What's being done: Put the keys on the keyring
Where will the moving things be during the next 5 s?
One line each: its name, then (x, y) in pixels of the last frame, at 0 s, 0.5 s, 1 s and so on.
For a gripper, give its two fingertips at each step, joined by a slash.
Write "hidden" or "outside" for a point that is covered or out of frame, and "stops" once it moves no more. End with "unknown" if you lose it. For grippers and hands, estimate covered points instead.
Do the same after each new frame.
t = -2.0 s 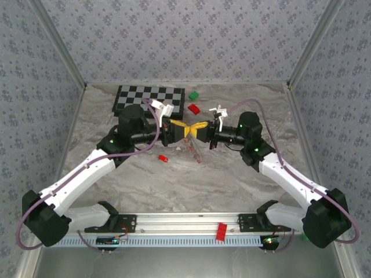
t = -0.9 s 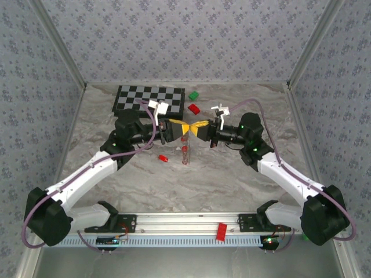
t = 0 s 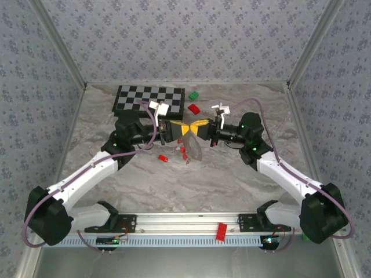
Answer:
large metal keyring with red tags: (191, 147) (192, 147) (192, 148) (190, 147) (191, 148) (188, 148) (186, 150) (183, 150) (163, 146) (146, 148) (134, 148)
robot's left gripper: (188, 126)/(188, 127) (188, 126)/(188, 126) (188, 127)/(189, 128) (188, 128)/(189, 129) (188, 129)/(188, 129) (187, 130)/(187, 130) (186, 133)/(186, 133) (178, 131)/(178, 131) (153, 130)/(153, 130) (120, 130)/(120, 130) (117, 131)/(117, 131)
robot's right gripper: (191, 126)/(191, 126) (191, 127)/(191, 127) (191, 127)/(191, 127) (191, 127)/(191, 127) (191, 128)/(191, 128) (191, 130)/(192, 128) (198, 128)/(201, 123) (196, 130)/(201, 125) (183, 142)/(188, 138) (161, 150)/(167, 146) (155, 152)/(161, 148)

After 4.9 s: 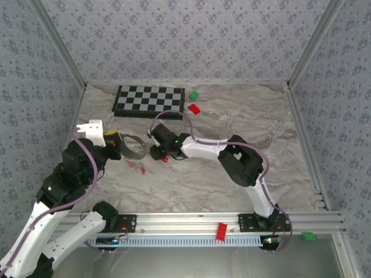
large metal keyring with red tags: (134, 148) (131, 149) (126, 148) (132, 148) (147, 148) (162, 148) (169, 148) (171, 149) stops
key with red tag: (163, 158) (165, 159) (179, 163) (192, 165) (198, 165) (204, 166) (209, 166) (213, 166) (217, 166) stops
robot's left gripper: (117, 131)/(117, 131) (117, 131)/(117, 131) (120, 132)/(120, 132) (131, 133)/(131, 133) (154, 139)/(154, 139) stops
robot's right gripper: (154, 152)/(161, 148) (158, 154)/(164, 150) (174, 158)/(179, 154) (208, 160)/(215, 158) (212, 157)/(219, 156) (204, 157)/(210, 155) (206, 162)/(211, 160) (209, 161)/(210, 161) (215, 159)/(215, 159) (218, 161)/(219, 161) (218, 161)/(220, 161)

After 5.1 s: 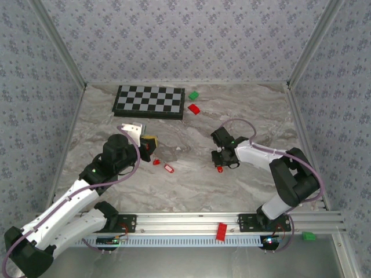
large metal keyring with red tags: (172, 151) (172, 151) (172, 151) (172, 151) (169, 154) (174, 156) (180, 155) (187, 158) (185, 159) stops
key with red tag: (219, 167) (218, 167) (218, 163) (218, 153) (217, 149) (207, 146) (201, 145) (197, 146) (192, 145) (190, 143) (188, 144)
robot's left gripper: (155, 138)/(155, 138) (155, 138)/(155, 138) (155, 138)/(155, 138) (155, 138)/(155, 138) (157, 139)/(157, 139) (164, 140)/(164, 140) (174, 139)/(174, 139) (180, 139)/(180, 139) (181, 143)/(181, 143) stops
robot's right gripper: (218, 162)/(220, 161) (217, 161)/(219, 161) (218, 160)/(218, 160) (218, 146)/(218, 146) (217, 142)/(217, 142) (207, 142)/(207, 142) (201, 139)/(201, 139) (197, 142)/(197, 142) (193, 140)/(193, 140) (190, 139)/(190, 139) (188, 138)/(188, 138)

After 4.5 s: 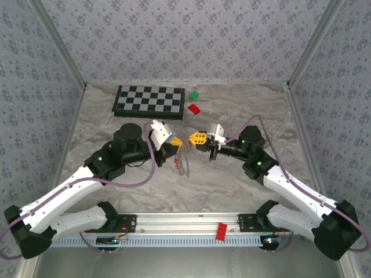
key with red tag: (190, 143) (188, 144) (186, 146) (185, 146) (185, 145) (185, 146) (185, 147) stops
robot's left gripper: (181, 143)/(181, 143) (179, 143)/(179, 143) (179, 143)/(179, 143) (179, 143)/(179, 143) (179, 143)/(179, 143) (179, 143)/(179, 143) (179, 144)/(179, 144) (179, 144)/(179, 144) (178, 144)/(178, 144) (174, 144)/(174, 144) (174, 145)/(174, 145)
robot's right gripper: (190, 139)/(190, 139) (188, 138)/(188, 138) (186, 142)/(186, 142) (185, 142)/(185, 142) (185, 141)/(185, 141) (184, 143)/(184, 143) stops

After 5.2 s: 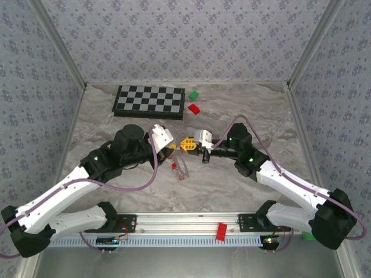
robot's left gripper: (174, 145)/(174, 145) (174, 145)/(174, 145) (175, 146)/(175, 146) (175, 146)/(175, 146) (175, 146)/(175, 146) (174, 145)/(174, 145) (174, 145)/(174, 145) (174, 146)/(174, 146) (173, 146)/(173, 146) (175, 144)/(175, 144) (179, 138)/(179, 138)
robot's right gripper: (181, 145)/(181, 145) (181, 145)/(181, 145) (180, 145)/(180, 145) (180, 145)/(180, 145) (180, 145)/(180, 145) (180, 144)/(180, 144) (180, 145)/(180, 145) (179, 146)/(179, 146) (177, 147)/(177, 147) (179, 155)/(180, 149) (189, 150)/(192, 142)

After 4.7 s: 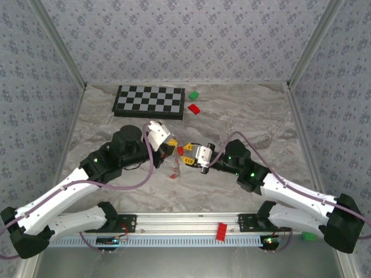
large metal keyring with red tags: (176, 160) (182, 153) (187, 146) (191, 141) (190, 141) (191, 142) (191, 143) (190, 144) (194, 154) (188, 153) (189, 154)
key with red tag: (180, 151) (185, 143) (189, 136) (193, 130) (193, 131) (192, 132) (192, 133) (188, 136) (196, 144) (194, 146) (191, 147)
robot's left gripper: (176, 143)/(176, 143) (181, 133)/(181, 133) (187, 123)/(187, 123) (189, 122)/(189, 122) (189, 122)/(189, 122) (189, 122)/(189, 122) (187, 121)/(189, 123) (183, 123)/(186, 126) (182, 126)/(185, 131) (182, 132)/(185, 137) (185, 138)/(188, 143)
robot's right gripper: (182, 156)/(184, 149) (195, 143)/(199, 136) (199, 131)/(204, 125) (194, 123)/(196, 119) (192, 123)/(193, 121) (191, 124)/(191, 123) (191, 124)/(191, 124) (192, 127)/(192, 127) (195, 135)/(195, 135) (193, 139)/(193, 139) (191, 140)/(191, 140)

